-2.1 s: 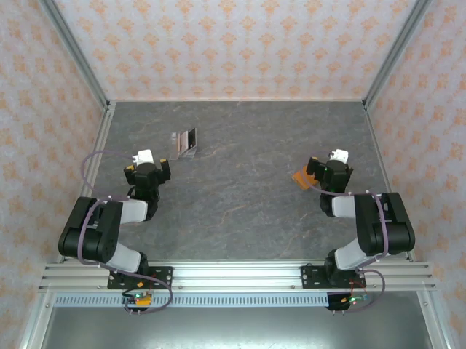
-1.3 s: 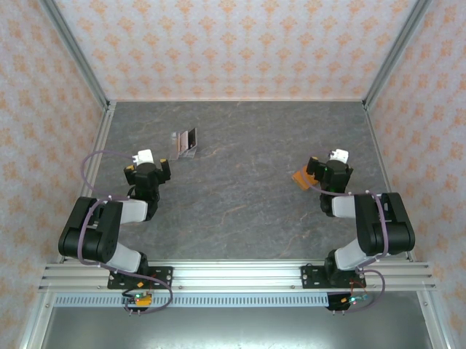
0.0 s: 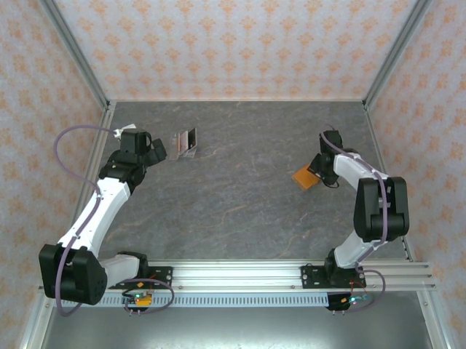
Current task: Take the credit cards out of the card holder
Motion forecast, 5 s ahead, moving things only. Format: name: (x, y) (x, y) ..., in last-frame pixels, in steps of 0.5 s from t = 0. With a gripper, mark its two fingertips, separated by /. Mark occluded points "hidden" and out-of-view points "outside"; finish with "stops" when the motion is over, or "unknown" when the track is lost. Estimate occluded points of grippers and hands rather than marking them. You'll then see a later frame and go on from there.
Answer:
orange card holder: (308, 176) (286, 175) (255, 185) (240, 190) stops
robot's left gripper: (129, 157)/(155, 147) (145, 162)/(171, 154) (178, 173)/(203, 167) (208, 188)/(228, 182) (221, 195)/(235, 191) (227, 197)/(239, 192) (233, 198)/(242, 193) (238, 194)/(240, 193) (238, 194)/(240, 193) (237, 194)/(239, 193) (234, 193)/(236, 192)
robot's right gripper: (315, 170)/(325, 177) (292, 169)/(301, 173) (242, 185)/(253, 187) (248, 188)/(256, 190) (248, 191)/(255, 192) (248, 191)/(255, 192) (248, 191)/(254, 193) (253, 188)/(260, 190) (241, 182)/(249, 185) (243, 187)/(249, 189) (252, 189)/(255, 190)

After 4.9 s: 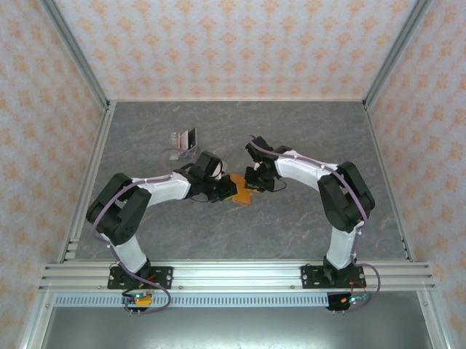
orange card holder: (240, 189) (235, 187) (233, 189) (232, 188) (226, 185) (221, 185) (227, 183) (233, 182) (235, 181) stops
robot's left gripper: (235, 194)/(237, 193) (229, 193)/(234, 190) (210, 188)/(229, 180) (184, 183)/(205, 171) (172, 186)/(193, 171) (174, 187)/(194, 172) (193, 187)/(207, 177) (231, 173)/(232, 172) (243, 172)/(243, 172) (243, 174)/(243, 174) (230, 172)/(239, 169)
robot's right gripper: (249, 188)/(252, 189) (254, 191)/(259, 192) (246, 187)/(251, 188) (249, 180)/(251, 180) (230, 174)/(231, 175) (225, 170)/(227, 171) (240, 167)/(241, 168) (256, 168)/(258, 169) (257, 166)/(264, 168) (252, 175)/(255, 176) (252, 181)/(256, 182)

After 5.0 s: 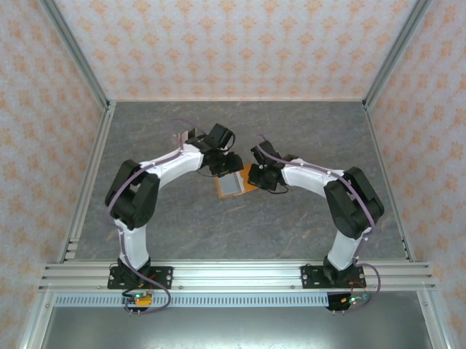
orange card holder: (237, 181) (237, 181) (238, 182) (237, 182) (233, 184) (230, 186) stops
robot's left gripper: (231, 172)/(240, 169) (216, 181)/(227, 176) (220, 184)/(230, 179) (221, 185)/(231, 181) (228, 184)/(235, 180) (229, 182)/(230, 182) (221, 187)/(227, 185) (226, 184)/(237, 178) (225, 182)/(235, 176) (220, 183)/(226, 179) (221, 187)/(227, 183)
robot's right gripper: (252, 181)/(256, 182) (253, 184)/(258, 185) (253, 184)/(258, 186) (253, 184)/(258, 186) (253, 185)/(258, 186) (251, 186)/(256, 188) (244, 188)/(249, 190) (253, 181)/(258, 184) (256, 180)/(260, 181) (242, 183)/(245, 184) (239, 183)/(244, 184)

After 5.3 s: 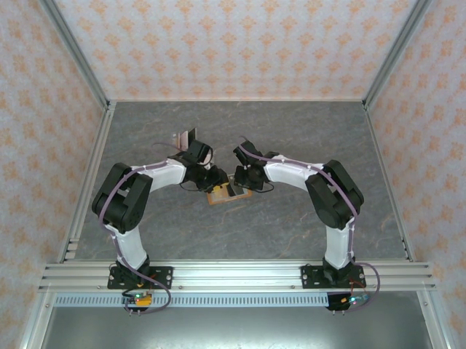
black credit card: (234, 185) (234, 185) (233, 185) (233, 186) (231, 186) (227, 186) (216, 177) (207, 152) (206, 138) stops
robot's left gripper: (222, 187)/(227, 183) (224, 186)/(228, 183) (224, 187)/(229, 184) (227, 185)/(230, 183) (227, 184)/(228, 184) (226, 185)/(226, 184) (210, 178)/(210, 178) (200, 149)/(200, 149) (200, 136)/(200, 136) (199, 135)/(199, 135) (183, 147)/(192, 134)
robot's right gripper: (239, 183)/(244, 185) (239, 184)/(244, 185) (238, 184)/(243, 185) (238, 184)/(242, 185) (238, 184)/(242, 186) (239, 184)/(242, 186) (234, 171)/(244, 175) (216, 143)/(224, 154) (210, 130)/(212, 137) (211, 134)/(211, 135) (213, 140)/(213, 140)

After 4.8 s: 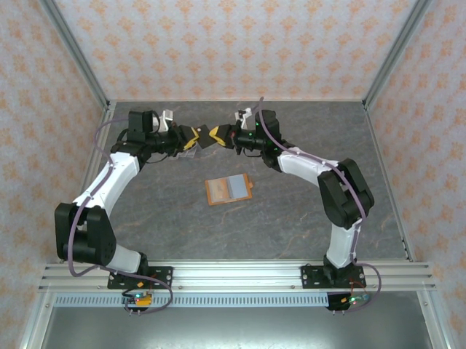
clear card stand with cards: (185, 144) (185, 144) (185, 144) (191, 145) (198, 143) stops
black credit card: (205, 136) (209, 139) (212, 149) (217, 151) (207, 135) stops
robot's left gripper: (196, 138)/(198, 135) (167, 156)/(183, 140) (167, 146)/(182, 134) (175, 147)/(188, 134) (182, 152)/(193, 138) (173, 144)/(187, 129) (170, 153)/(186, 137) (171, 155)/(187, 140) (185, 173)/(204, 160) (193, 181)/(212, 169) (207, 184)/(219, 176)
robot's right gripper: (211, 135)/(211, 135) (215, 137)/(215, 137) (217, 148)/(217, 148) (220, 148)/(220, 148) (216, 129)/(216, 129) (209, 126)/(209, 126) (206, 131)/(212, 129) (211, 133)/(222, 133) (228, 168)/(240, 169) (234, 182)/(244, 183) (237, 185)/(248, 186)

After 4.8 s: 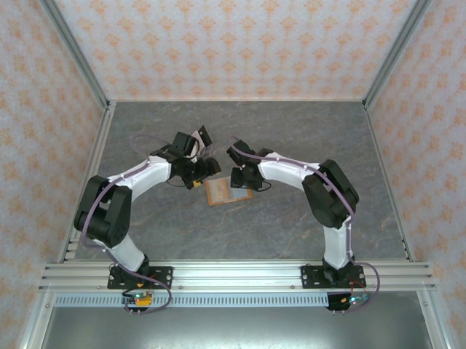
robot's left gripper: (202, 182)/(218, 172) (212, 189)/(220, 184) (213, 189)/(219, 185) (213, 188)/(219, 185) (212, 187)/(217, 185) (209, 187)/(214, 185) (199, 181)/(204, 179) (208, 183)/(210, 181) (210, 186)/(211, 186) stops
robot's right gripper: (236, 184)/(248, 185) (238, 185)/(247, 186) (236, 185)/(243, 186) (228, 183)/(236, 184) (221, 181)/(229, 183) (216, 179)/(227, 183) (216, 179)/(223, 182) (225, 184)/(230, 186) (224, 181)/(228, 183) stops

